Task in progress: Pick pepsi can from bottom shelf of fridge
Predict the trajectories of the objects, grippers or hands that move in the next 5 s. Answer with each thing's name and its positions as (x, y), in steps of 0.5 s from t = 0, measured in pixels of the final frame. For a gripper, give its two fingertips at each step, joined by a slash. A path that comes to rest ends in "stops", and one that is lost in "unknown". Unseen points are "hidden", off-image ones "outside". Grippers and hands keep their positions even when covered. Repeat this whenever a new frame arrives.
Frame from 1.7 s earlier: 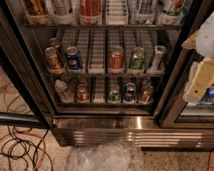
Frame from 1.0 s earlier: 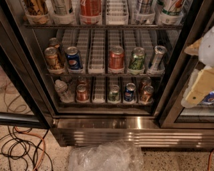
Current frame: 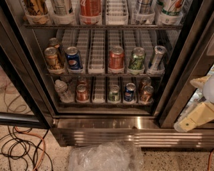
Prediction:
robot gripper: (177, 128)/(191, 82) (163, 141)/(187, 105) (145, 147)/(174, 121) (141, 144)/(173, 120) (143, 132)/(175, 114) (146, 121)/(177, 109) (146, 123)/(176, 110) (142, 125)/(173, 109) (138, 126)/(171, 105) (136, 125)/(169, 103) (137, 120)/(164, 103)

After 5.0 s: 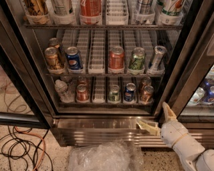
robot gripper: (137, 120)/(164, 103) (139, 115)/(156, 104) (138, 113)/(154, 103) (135, 114)/(155, 101) (131, 113)/(155, 98) (126, 110)/(154, 92) (125, 107)/(151, 91) (125, 106)/(147, 91) (121, 106)/(144, 91) (117, 107)/(141, 91) (116, 103)/(137, 88)

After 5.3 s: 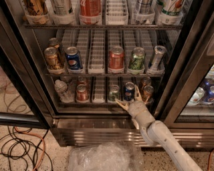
blue pepsi can: (129, 92) (129, 91) (129, 90) (129, 89) (127, 88) (125, 87) (125, 87) (125, 88) (127, 90) (130, 92) (135, 96)
green soda can: (114, 93) (114, 92) (114, 90) (114, 89) (114, 85) (114, 83) stops
robot gripper: (115, 99)/(135, 85) (115, 98)/(136, 84) (115, 97)/(137, 83) (115, 96)/(137, 82) (116, 90)/(134, 80) (118, 85)/(132, 80) (118, 85)/(131, 79) (118, 85)/(131, 79) (120, 87)/(134, 81) (123, 89)/(136, 82) (128, 92)/(142, 85)

